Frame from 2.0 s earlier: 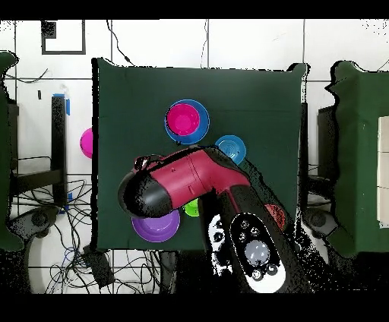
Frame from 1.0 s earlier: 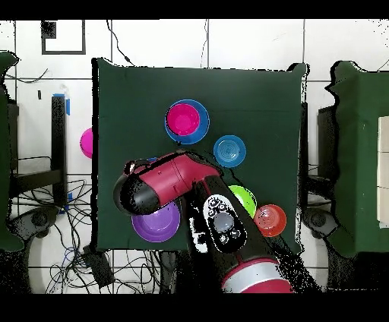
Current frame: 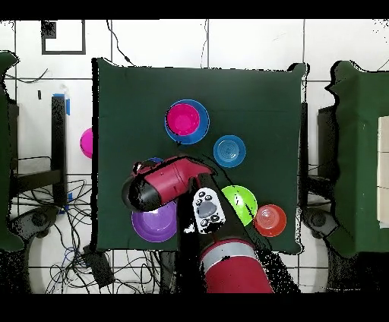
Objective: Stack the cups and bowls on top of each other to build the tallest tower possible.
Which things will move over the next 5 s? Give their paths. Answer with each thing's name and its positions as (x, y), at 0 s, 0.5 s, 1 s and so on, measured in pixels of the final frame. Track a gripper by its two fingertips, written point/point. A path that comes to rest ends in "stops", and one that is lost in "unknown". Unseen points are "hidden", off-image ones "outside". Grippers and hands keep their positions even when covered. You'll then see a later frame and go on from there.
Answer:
gripper: (153, 161)/(165, 162) (161, 160)/(173, 161) (165, 161)/(177, 164) (161, 166)/(173, 169) (172, 167)/(183, 171) (189, 165)/(200, 170) (191, 165)/(202, 170) (190, 173)/(201, 177) (192, 178)/(203, 182) (205, 176)/(216, 180) (217, 172)/(228, 177)

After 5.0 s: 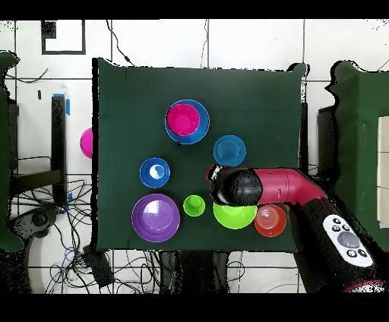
large green bowl: (235, 207) (235, 207) (235, 207) (235, 207) (235, 207) (228, 204) (218, 208) (220, 206) (227, 204) (232, 205) (232, 205)
gripper: (217, 172)/(228, 178) (214, 178)/(225, 183) (207, 184)/(218, 188) (211, 191)/(222, 195) (220, 198)/(231, 203) (215, 204)/(225, 208) (209, 204)/(219, 209) (209, 204)/(219, 209) (216, 200)/(226, 205) (227, 200)/(237, 207) (226, 198)/(236, 205)

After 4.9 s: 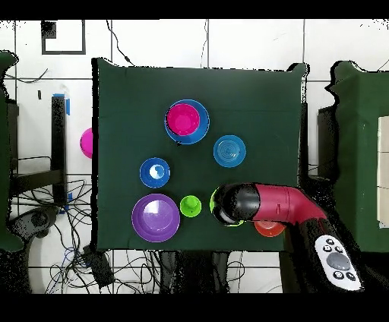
gripper: (228, 199)/(238, 205) (215, 198)/(226, 204) (204, 194)/(214, 199) (198, 192)/(208, 197) (196, 192)/(206, 198) (201, 187)/(211, 193) (208, 182)/(219, 187) (205, 184)/(215, 189) (199, 185)/(209, 190) (202, 184)/(212, 190) (209, 180)/(220, 186)

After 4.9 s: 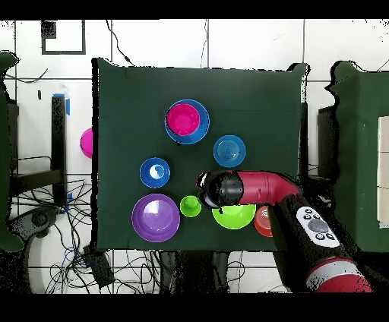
large green bowl: (234, 207) (234, 207) (234, 207) (234, 207) (234, 207) (234, 207) (235, 207) (238, 206) (249, 192) (246, 183) (233, 178)
gripper: (208, 181)/(218, 187) (212, 179)/(223, 184) (212, 184)/(222, 190) (212, 187)/(223, 192) (212, 190)/(222, 195) (214, 193)/(219, 196) (220, 193)/(221, 194) (224, 191)/(225, 191) (236, 179)/(236, 179) (232, 171)/(232, 171) (213, 169)/(213, 169)

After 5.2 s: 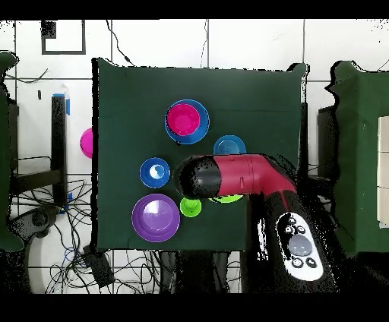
large green bowl: (225, 177) (215, 179) (219, 166) (219, 136) (211, 111) (189, 93) (178, 87) (185, 97) (192, 111) (196, 114) (195, 115)
gripper: (206, 170)/(206, 170) (196, 170)/(196, 170) (198, 156)/(198, 156) (200, 121)/(200, 121) (191, 95)/(191, 95) (169, 79)/(169, 79) (158, 75)/(158, 75) (167, 85)/(167, 85) (175, 97)/(175, 97) (181, 97)/(181, 97) (180, 98)/(180, 98)

